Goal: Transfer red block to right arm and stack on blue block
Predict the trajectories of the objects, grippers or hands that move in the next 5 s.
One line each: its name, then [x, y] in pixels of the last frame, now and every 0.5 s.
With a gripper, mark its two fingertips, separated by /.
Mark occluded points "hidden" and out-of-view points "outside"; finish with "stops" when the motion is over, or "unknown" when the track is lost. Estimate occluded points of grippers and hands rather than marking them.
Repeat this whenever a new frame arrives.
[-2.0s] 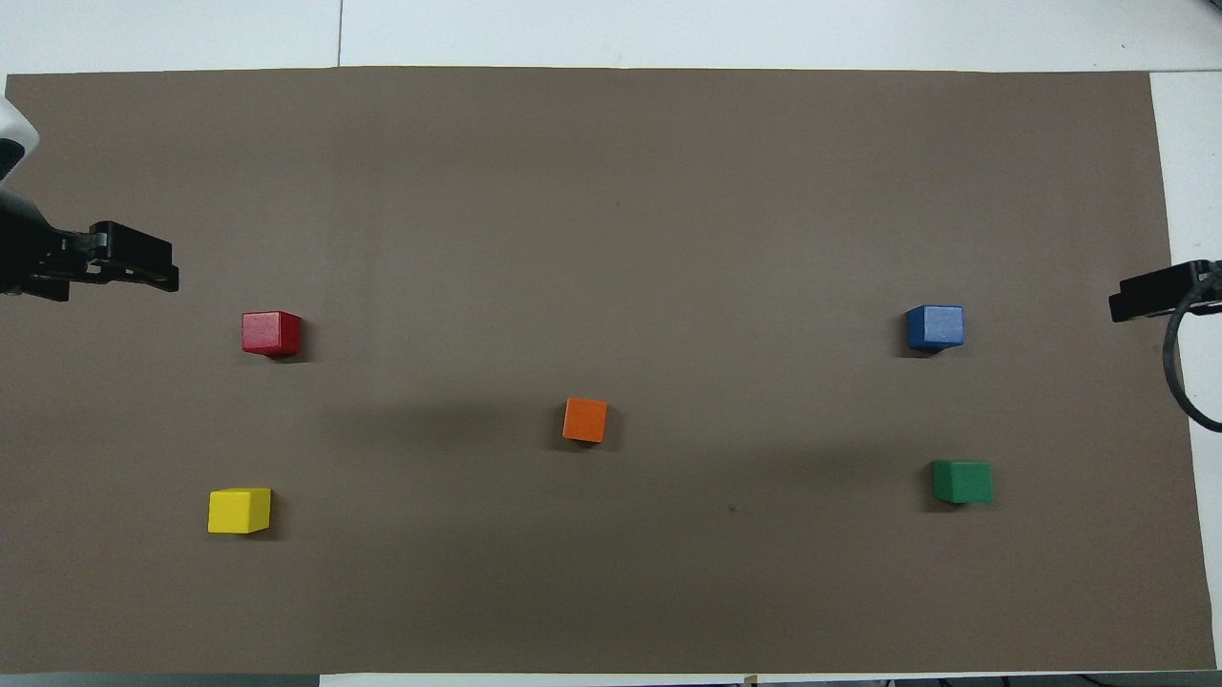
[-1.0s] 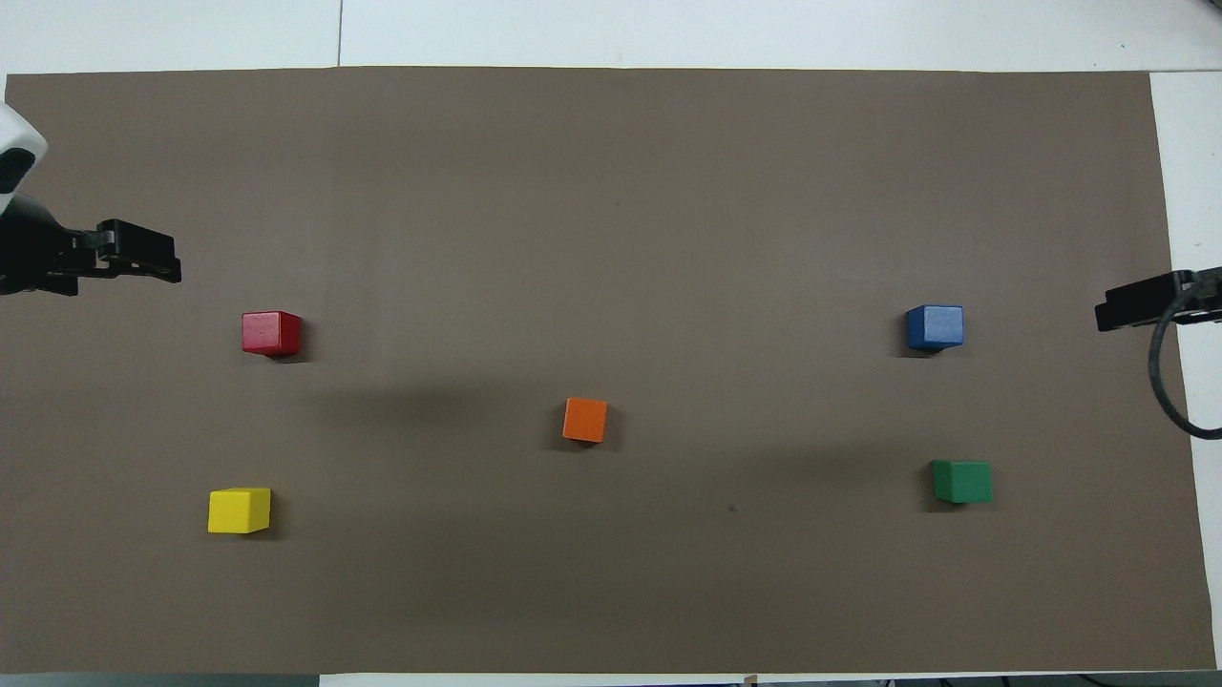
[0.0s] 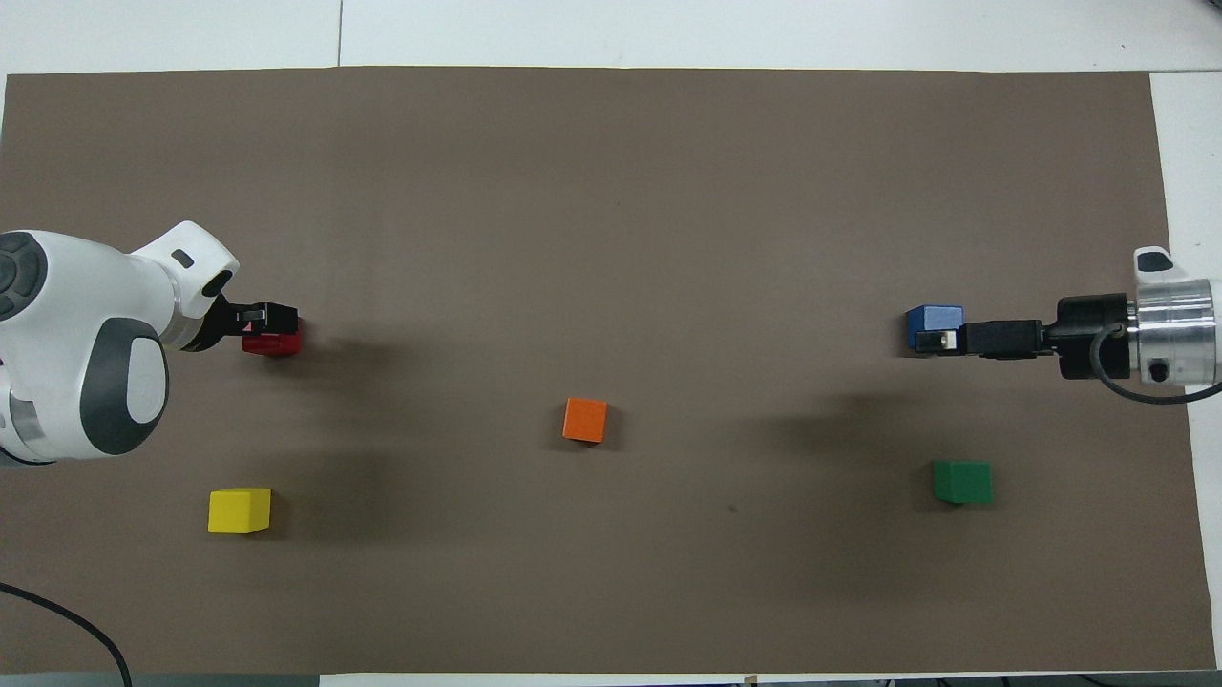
red block: [271, 334] [271, 334] [259, 333] [283, 341] [375, 359] [552, 388] [649, 423] [643, 424] [636, 424] [622, 411] [620, 397]
robot's left gripper: [282, 319]/[211, 324] [292, 319]/[223, 323] [268, 324]/[227, 328] [279, 306]/[240, 339] [484, 329]/[470, 393] [646, 369]/[653, 434] [638, 392]/[650, 452] [635, 392]/[649, 452] [615, 367]/[639, 462] [508, 307]/[529, 411] [297, 272]/[268, 367]
robot's right gripper: [941, 346]/[920, 343] [861, 353]/[877, 346] [754, 367]/[809, 357] [667, 386]/[747, 370] [643, 394]/[731, 363] [615, 405]/[697, 372] [601, 410]/[672, 381] [602, 399]/[650, 384] [601, 399]/[648, 384] [583, 382]/[625, 367] [570, 352]/[594, 331]

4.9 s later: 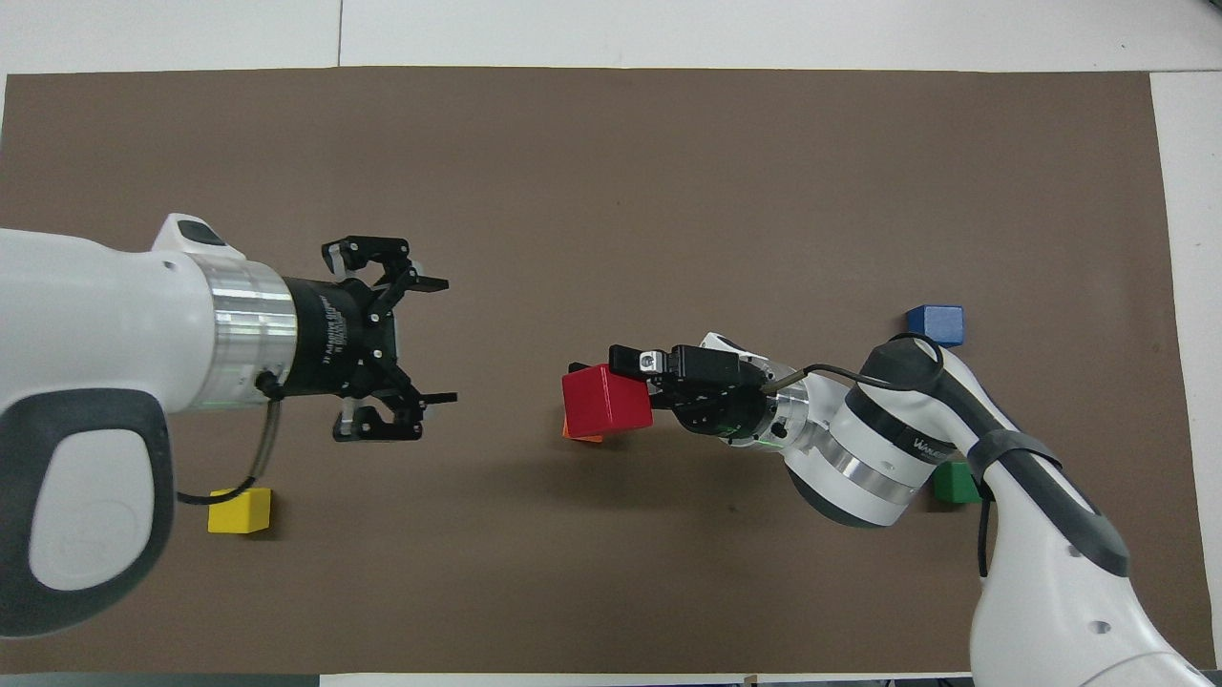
red block: [607, 401] [675, 380] [751, 379] [887, 372] [976, 354] [965, 329] [953, 313] [948, 307] stops
robot's left gripper: [333, 271]/[316, 370] [199, 283]/[138, 359] [152, 270]/[53, 309] [169, 283]/[66, 311] [196, 317]/[91, 337] [195, 289]/[93, 295] [189, 279]/[87, 286] [196, 280]/[93, 285] [194, 280]/[92, 285] [192, 280]/[89, 285] [178, 282]/[73, 288]
robot's right gripper: [564, 358]/[592, 340] [637, 352]/[644, 326] [749, 353]/[725, 334] [895, 344]/[847, 341] [994, 333]/[945, 331] [986, 305]/[939, 300] [973, 291]/[928, 287] [965, 286]/[922, 283] [965, 288]/[923, 284] [983, 290]/[911, 281] [1081, 247]/[995, 254]

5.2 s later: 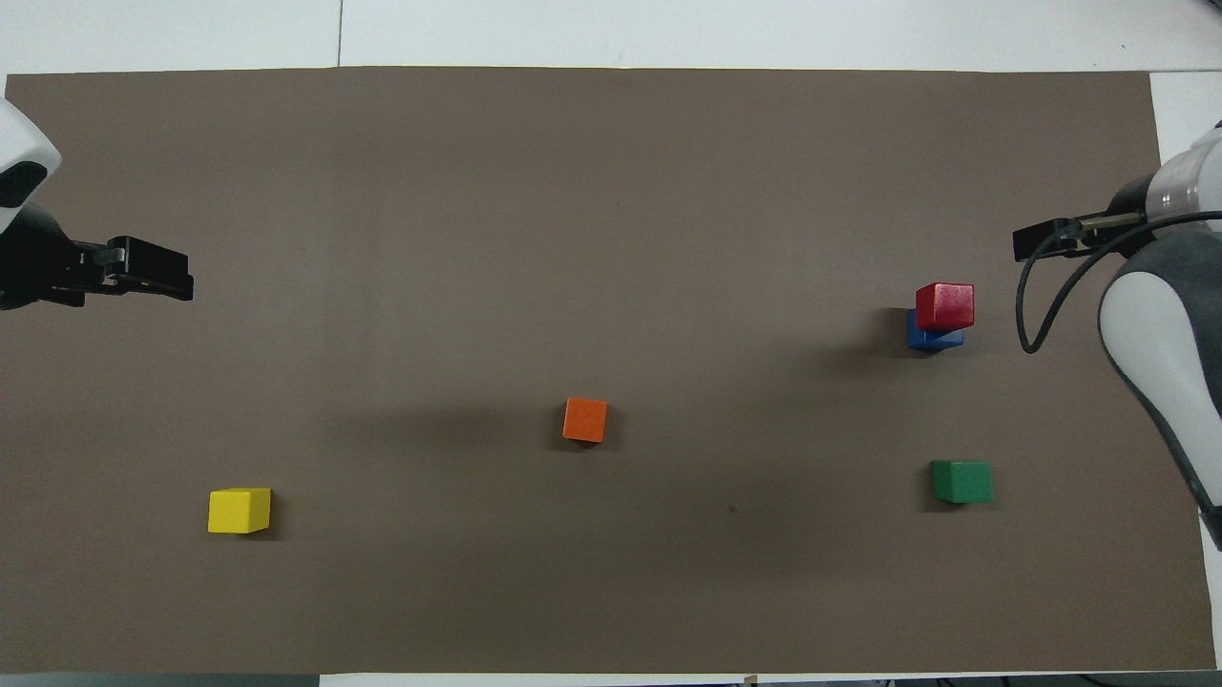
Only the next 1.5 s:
robot's right gripper: [1110, 240]/[1021, 249] [1194, 298]/[1090, 308] outside/[1146, 358] outside/[1162, 355]

